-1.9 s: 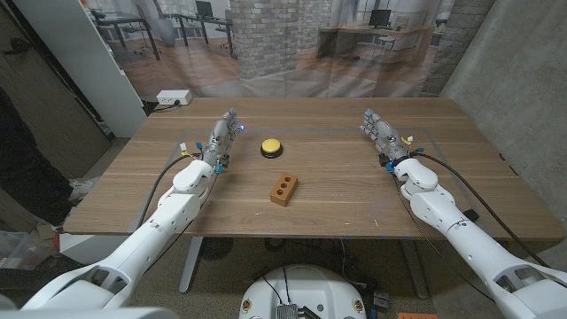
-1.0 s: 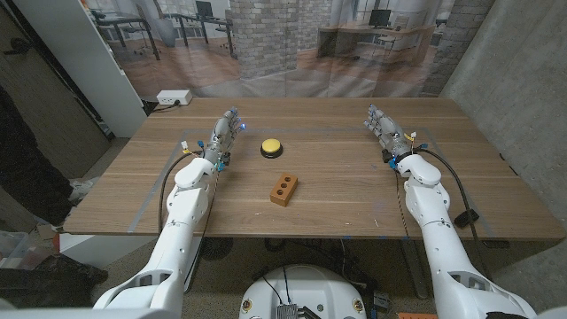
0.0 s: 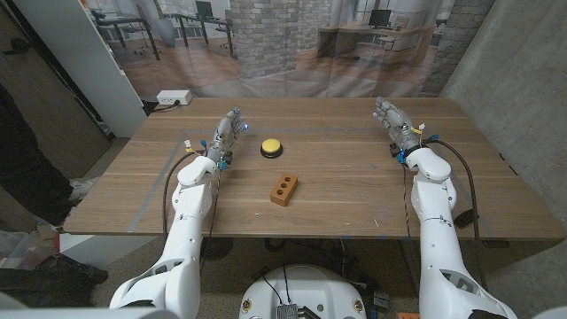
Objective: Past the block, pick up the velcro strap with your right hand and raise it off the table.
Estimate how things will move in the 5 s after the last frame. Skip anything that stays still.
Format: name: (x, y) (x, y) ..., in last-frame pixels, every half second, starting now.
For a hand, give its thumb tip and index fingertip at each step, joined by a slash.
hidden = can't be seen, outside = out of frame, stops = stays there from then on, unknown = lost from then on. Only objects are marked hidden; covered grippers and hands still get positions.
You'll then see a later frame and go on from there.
right robot hand: (381, 105)/(378, 97) (384, 101)/(382, 95) (387, 98)/(385, 92) (391, 96)/(389, 90) (397, 94)/(396, 89) (404, 93)/(404, 88) (410, 93)/(411, 88) (415, 92)/(419, 88) (422, 93)/(428, 90) (430, 95)/(438, 91) (439, 96)/(449, 93)

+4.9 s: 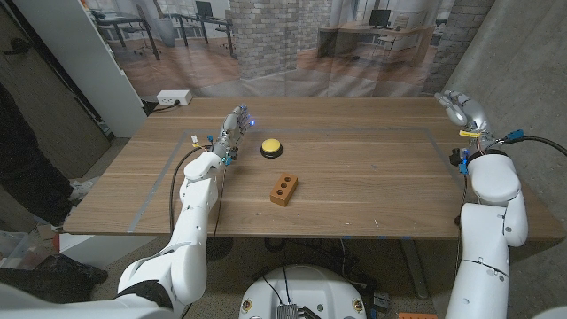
right robot hand: (437, 96)/(447, 92) (446, 99)/(457, 96) (454, 103)/(468, 100) (463, 108)/(479, 105) (472, 113)/(490, 110) (479, 120)/(501, 117) (484, 126)/(508, 124) (489, 133)/(515, 132) (492, 140)/(519, 139) (492, 146)/(520, 147) (489, 150)/(518, 156)

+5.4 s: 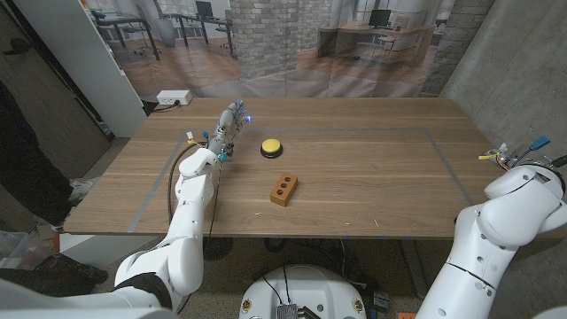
right robot hand: (486, 152)/(516, 162) (485, 158)/(514, 170) (482, 162)/(511, 178) (478, 167)/(508, 185) (473, 174)/(505, 193) (470, 177)/(503, 199) (467, 181)/(500, 204) (465, 185)/(496, 208) (463, 188)/(493, 211) (461, 192)/(491, 215) (461, 195)/(488, 218)

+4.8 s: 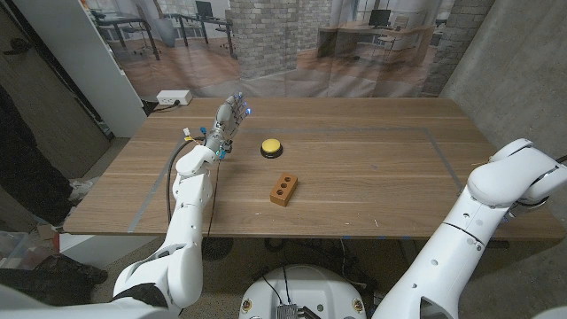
right robot hand: (461, 194)/(489, 217) (462, 196)/(485, 220) (461, 197)/(483, 221) (460, 198)/(480, 223) (458, 200)/(477, 224) (457, 200)/(475, 224) (456, 200)/(473, 224) stops

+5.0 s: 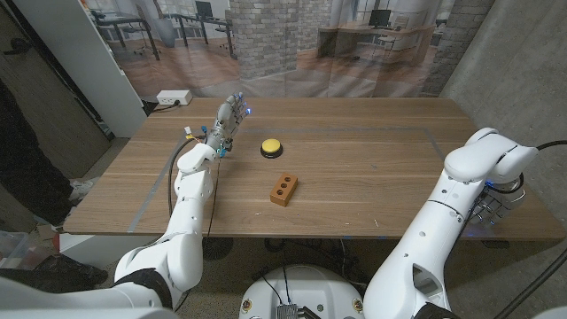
black velcro strap: (466, 218) (466, 214) (467, 211) (467, 211) (470, 213) (473, 214) (475, 210) (475, 203) (476, 194) (477, 186) (477, 179)
right robot hand: (455, 198)/(470, 222) (455, 199)/(470, 219) (458, 201)/(471, 218) (460, 202)/(471, 219) (462, 204)/(468, 219) (464, 204)/(468, 217) (466, 201)/(470, 211) (466, 195)/(470, 205) (467, 186)/(472, 197) (469, 179)/(474, 189) (470, 172)/(476, 182)

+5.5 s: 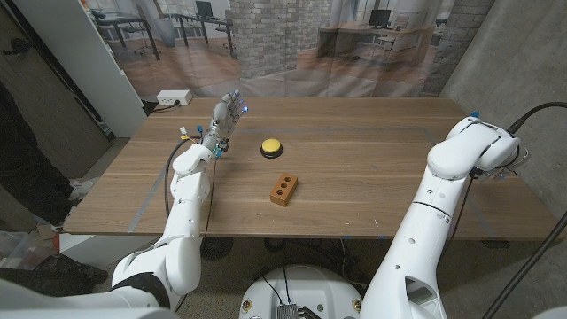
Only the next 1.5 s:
right robot hand: (471, 165)/(478, 175) (472, 159)/(479, 169) (471, 152)/(479, 162) (468, 147)/(477, 156)

